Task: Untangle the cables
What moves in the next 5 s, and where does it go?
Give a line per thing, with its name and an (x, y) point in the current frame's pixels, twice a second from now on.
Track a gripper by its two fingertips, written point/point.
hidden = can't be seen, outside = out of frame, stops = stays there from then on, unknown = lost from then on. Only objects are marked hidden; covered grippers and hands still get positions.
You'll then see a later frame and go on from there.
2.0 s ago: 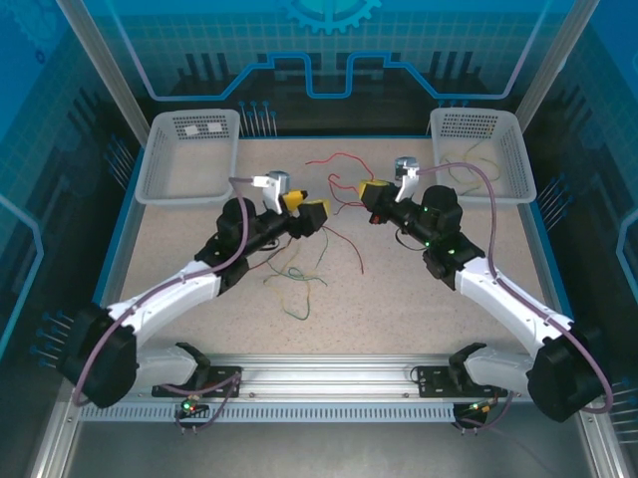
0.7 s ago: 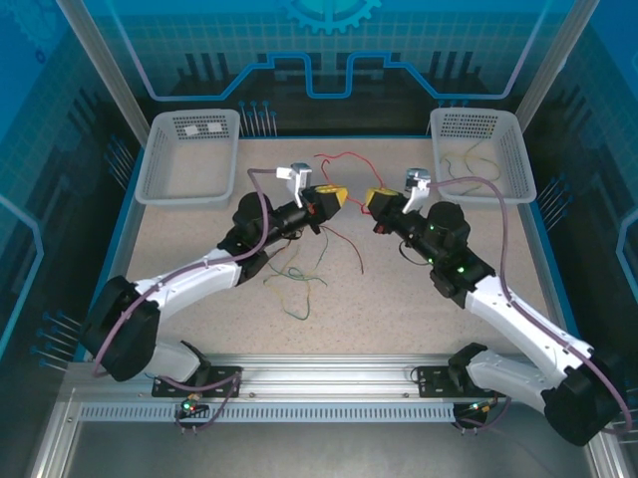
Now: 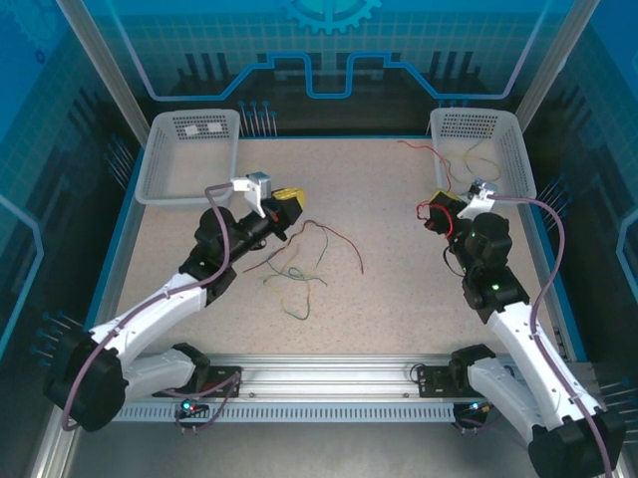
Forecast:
red cable: (431, 181) (378, 192) (360, 192) (372, 190) (403, 186) (372, 193) (354, 196) (365, 204) (381, 207) (403, 200) (366, 200)
red cable: (434, 214) (391, 225) (380, 217) (383, 212) (410, 220) (391, 220) (371, 214) (365, 224) (368, 229) (388, 234) (360, 235)
robot's left gripper: (302, 192)/(303, 193) (348, 203)/(365, 229) (364, 207)/(367, 214) (354, 204)/(354, 204) (317, 202)/(320, 204) (344, 200)/(362, 230) (361, 210)/(361, 210) (345, 205)/(345, 205) (326, 212)/(326, 212) (297, 198)/(297, 198) (311, 198)/(328, 219)
robot's right gripper: (438, 191)/(438, 191) (387, 202)/(387, 202) (366, 201)/(366, 201) (379, 200)/(379, 200) (417, 197)/(417, 197) (378, 204)/(378, 204) (361, 201)/(361, 201) (380, 198)/(380, 198) (388, 203)/(388, 203) (431, 196)/(431, 196) (375, 197)/(375, 197)

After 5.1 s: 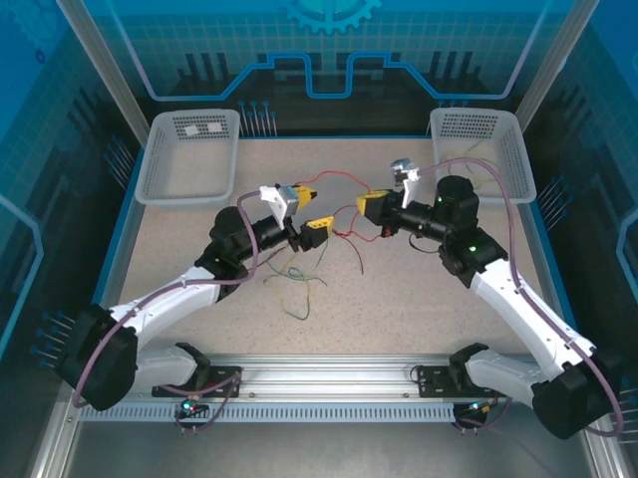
red cable: (351, 201) (339, 213) (331, 211) (331, 209) (322, 209) (314, 210) (312, 211) (309, 210) (307, 211) (302, 210) (275, 204)
red cable: (348, 234) (359, 246) (353, 221) (355, 221) (345, 223) (335, 219) (335, 213) (338, 209) (341, 210) (342, 209) (354, 199)
robot's left gripper: (316, 194)/(333, 218) (338, 203)/(350, 225) (335, 206)/(347, 228) (337, 203)/(348, 228) (343, 205)/(353, 228) (349, 215)/(349, 215) (347, 212)/(347, 212) (345, 211)/(345, 211) (344, 208)/(344, 209) (318, 199)/(319, 199) (296, 199)/(297, 199)
robot's right gripper: (360, 199)/(360, 199) (338, 210)/(338, 210) (340, 206)/(340, 206) (342, 202)/(342, 202) (334, 203)/(334, 203) (333, 202)/(333, 202) (359, 202)/(381, 188) (360, 196)/(369, 201) (341, 197)/(341, 197) (349, 196)/(349, 196) (368, 195)/(368, 195)

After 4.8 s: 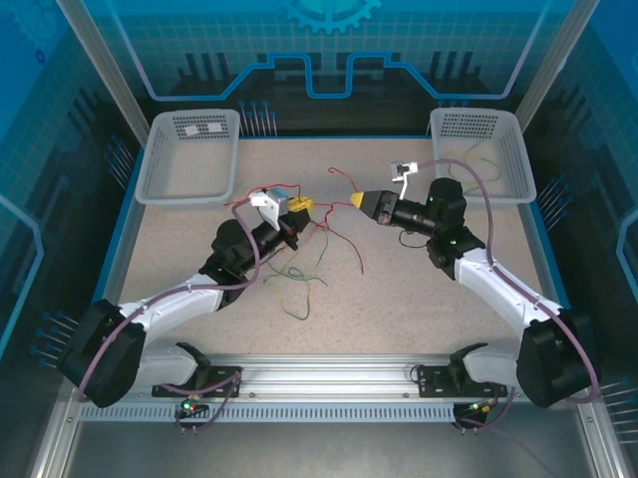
red cable: (290, 205) (253, 203) (228, 186) (198, 151) (188, 143) (194, 156) (193, 161) stops
red cable: (337, 204) (380, 191) (405, 191) (413, 196) (415, 197) (415, 196) (402, 197) (348, 203) (326, 204) (306, 185) (274, 167)
robot's left gripper: (308, 200)/(309, 200) (274, 197)/(274, 197) (248, 191)/(249, 191) (193, 127)/(193, 127) (196, 130)/(196, 130) (182, 137)/(214, 132) (200, 153)/(228, 151) (283, 176)/(308, 189) (318, 197)/(335, 224) (326, 212)/(327, 213) (252, 163)/(252, 163)
robot's right gripper: (354, 197)/(354, 197) (392, 194)/(392, 194) (436, 190)/(436, 190) (438, 192)/(438, 192) (440, 193)/(440, 193) (442, 191)/(442, 191) (434, 192)/(434, 192) (369, 187)/(369, 187) (349, 190)/(349, 190) (348, 188)/(350, 188) (371, 193)/(400, 187)

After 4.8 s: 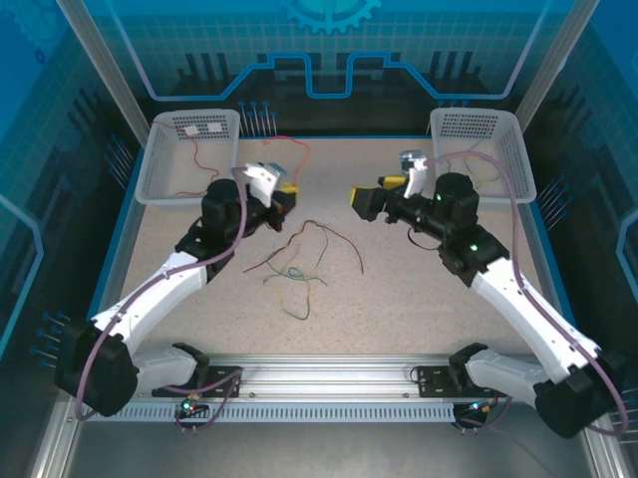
red cable: (287, 167) (255, 168) (222, 168) (203, 169) stops
red cable: (308, 242) (308, 242) (308, 242) (308, 242) (308, 242) (308, 242) (307, 243) (304, 243) (301, 236) (301, 229) (297, 229)
yellow-green cable: (298, 261) (298, 261) (298, 261) (298, 261) (298, 261) (298, 261) (298, 261) (296, 260) (292, 256) (293, 250) (293, 248)
robot's left gripper: (297, 188)/(297, 189) (215, 138)/(215, 138) (209, 145)/(209, 145) (191, 152)/(212, 147) (230, 143)/(257, 141) (264, 234)/(291, 235) (288, 247)/(313, 251) (292, 243)/(315, 247) (310, 231)/(321, 234) (318, 235)/(328, 239) (323, 236)/(332, 239)
robot's right gripper: (353, 189)/(379, 181) (382, 200)/(413, 197) (388, 201)/(419, 198) (388, 201)/(420, 198) (370, 208)/(399, 203) (337, 217)/(362, 209) (329, 241)/(340, 235) (331, 239)/(331, 239) (320, 223)/(320, 223) (313, 218)/(313, 218) (315, 217)/(315, 217)

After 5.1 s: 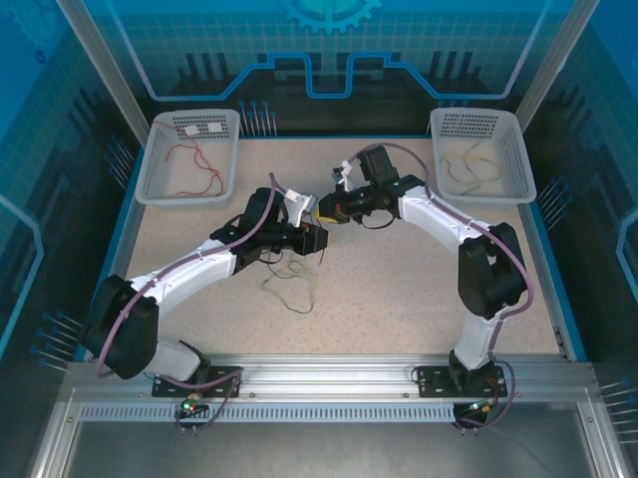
red cable: (296, 229) (296, 225) (297, 221) (297, 217) (297, 214) (296, 209) (295, 196) (294, 199) (294, 203) (289, 205) (269, 205)
yellow-green cable: (293, 248) (293, 247) (292, 245) (292, 244) (294, 241) (298, 237) (311, 225) (332, 221) (353, 217) (372, 214) (381, 212)
yellow-green cable: (291, 284) (291, 282) (292, 281) (292, 280) (294, 277) (299, 271) (317, 257) (342, 256) (367, 255) (389, 255) (398, 261)
robot's left gripper: (325, 236)/(331, 238) (328, 236)/(328, 236) (327, 230)/(327, 230) (323, 212)/(323, 212) (324, 208)/(324, 208) (319, 209)/(319, 209) (276, 198)/(276, 198) (259, 200)/(259, 200) (249, 198)/(249, 198) (225, 194)/(225, 194) (189, 199)/(189, 199)
robot's right gripper: (315, 216)/(315, 216) (315, 211)/(315, 211) (313, 207)/(328, 214) (345, 218)/(362, 221) (309, 223)/(321, 223) (296, 220)/(300, 220) (318, 212)/(318, 212) (368, 198)/(368, 198) (401, 206)/(402, 206) (426, 212)/(426, 212) (445, 225)/(446, 225)

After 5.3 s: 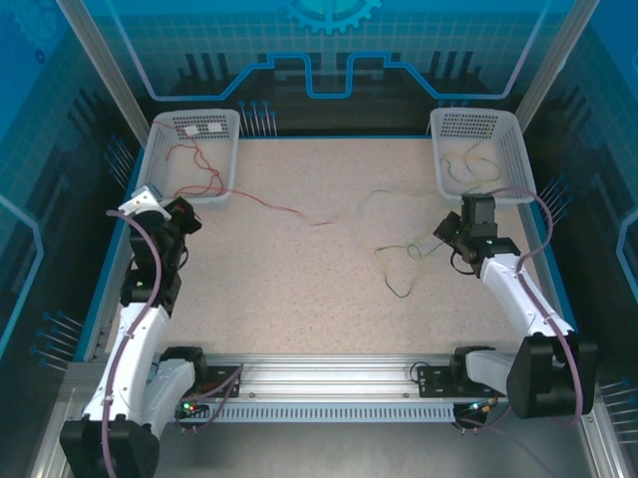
red cable: (257, 205) (236, 196) (215, 162) (201, 122) (197, 119) (199, 136) (201, 153) (201, 165) (199, 168) stops
yellow-green cable: (387, 211) (392, 224) (391, 230) (389, 229) (390, 229) (391, 229) (393, 229) (393, 229) (392, 229) (380, 223) (364, 215)
yellow-green cable: (404, 264) (399, 265) (396, 264) (395, 263) (396, 262) (397, 261) (399, 261) (399, 261) (398, 262) (384, 258) (366, 253)
robot's left gripper: (180, 199)/(180, 199) (181, 194)/(181, 194) (190, 152)/(190, 152) (172, 95)/(172, 95) (172, 116)/(172, 116) (199, 144)/(199, 144) (211, 164)/(211, 164) (218, 175)/(218, 175) (208, 174)/(223, 169) (188, 143)/(214, 135) (292, 196)/(316, 201)
robot's right gripper: (449, 227)/(449, 227) (448, 229)/(448, 229) (436, 226)/(436, 227) (436, 224)/(436, 225) (436, 224)/(436, 224) (437, 223)/(437, 223) (438, 222)/(438, 222) (438, 222)/(438, 222) (438, 222)/(438, 223) (427, 218)/(427, 218) (383, 207)/(383, 207)

